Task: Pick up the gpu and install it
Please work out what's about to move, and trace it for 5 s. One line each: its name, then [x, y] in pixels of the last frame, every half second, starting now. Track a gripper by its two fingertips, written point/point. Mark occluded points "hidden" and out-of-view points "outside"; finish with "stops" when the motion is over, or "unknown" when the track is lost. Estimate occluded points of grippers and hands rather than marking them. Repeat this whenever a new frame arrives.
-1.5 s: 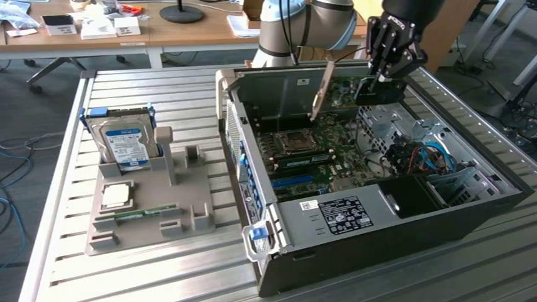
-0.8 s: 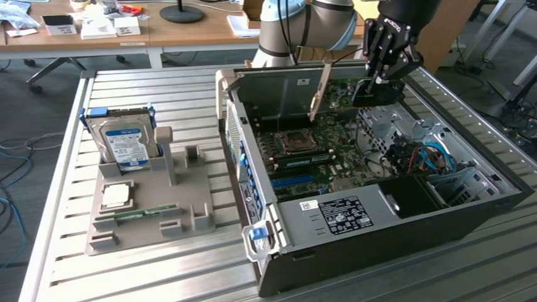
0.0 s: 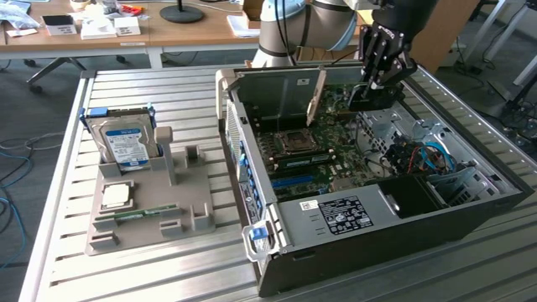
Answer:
graphics card: [352, 98] [351, 99] [350, 101] [348, 103] [347, 106] [346, 106] [346, 107] [344, 109] stops
gripper: [364, 90]/[369, 96] [363, 92]/[367, 98] [363, 92]/[367, 98] [362, 94]/[366, 100] [360, 98]/[364, 104] [360, 99]/[364, 105] [360, 99]/[364, 105] [358, 101]/[362, 107] stops

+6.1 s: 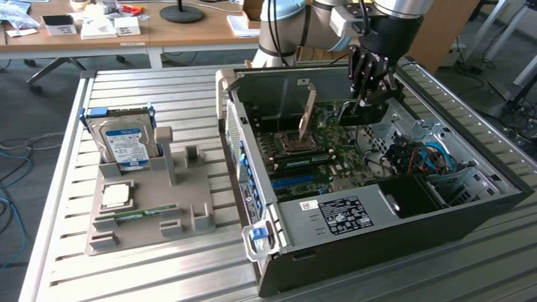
graphics card: [341, 113] [340, 114] [339, 115] [339, 116] [338, 119] [335, 121] [332, 123] [331, 124] [330, 124] stops
gripper: [355, 106]/[358, 112] [354, 106]/[358, 112] [353, 107]/[357, 114] [353, 110]/[357, 116] [353, 113]/[356, 119] [349, 114]/[353, 121] [348, 116]/[352, 123] stops

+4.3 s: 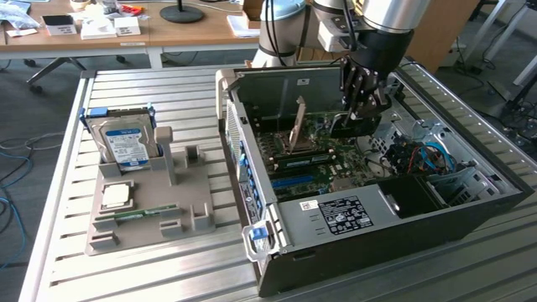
graphics card: [330, 125] [328, 126] [326, 126] [325, 127] [323, 127] [321, 129] [320, 131] [318, 135] [316, 138] [315, 139] [313, 142]
gripper: [346, 119]/[350, 125] [346, 119]/[350, 125] [346, 119]/[350, 125] [343, 119]/[347, 126] [338, 120]/[341, 127] [337, 122]/[341, 129] [335, 125]/[338, 132] [333, 129]/[337, 136] [332, 131]/[335, 138] [331, 132]/[334, 139] [329, 135]/[332, 142]

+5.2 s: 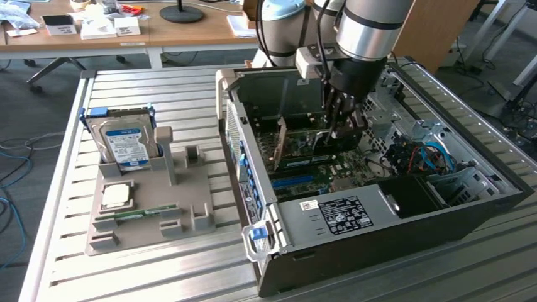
graphics card: [312, 143] [311, 147] [310, 149] [309, 151] [308, 153] [307, 154] [306, 155] [305, 156] stops
gripper: [328, 137]/[332, 143] [327, 140]/[330, 147] [325, 144]/[329, 150] [325, 145]/[328, 152] [323, 146]/[326, 152] [322, 146]/[325, 153] [321, 148]/[324, 155] [319, 149]/[322, 156] stops

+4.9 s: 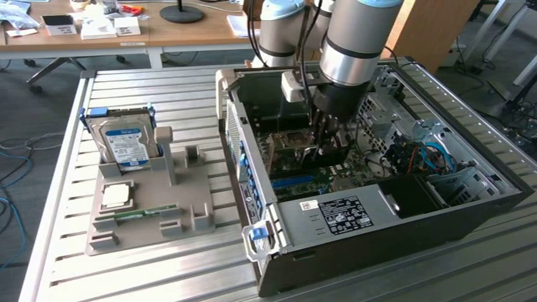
gripper: [317, 152]/[320, 159] [316, 153]/[319, 160] [315, 154]/[318, 161] [314, 156]/[317, 163] [311, 157]/[314, 164] stops

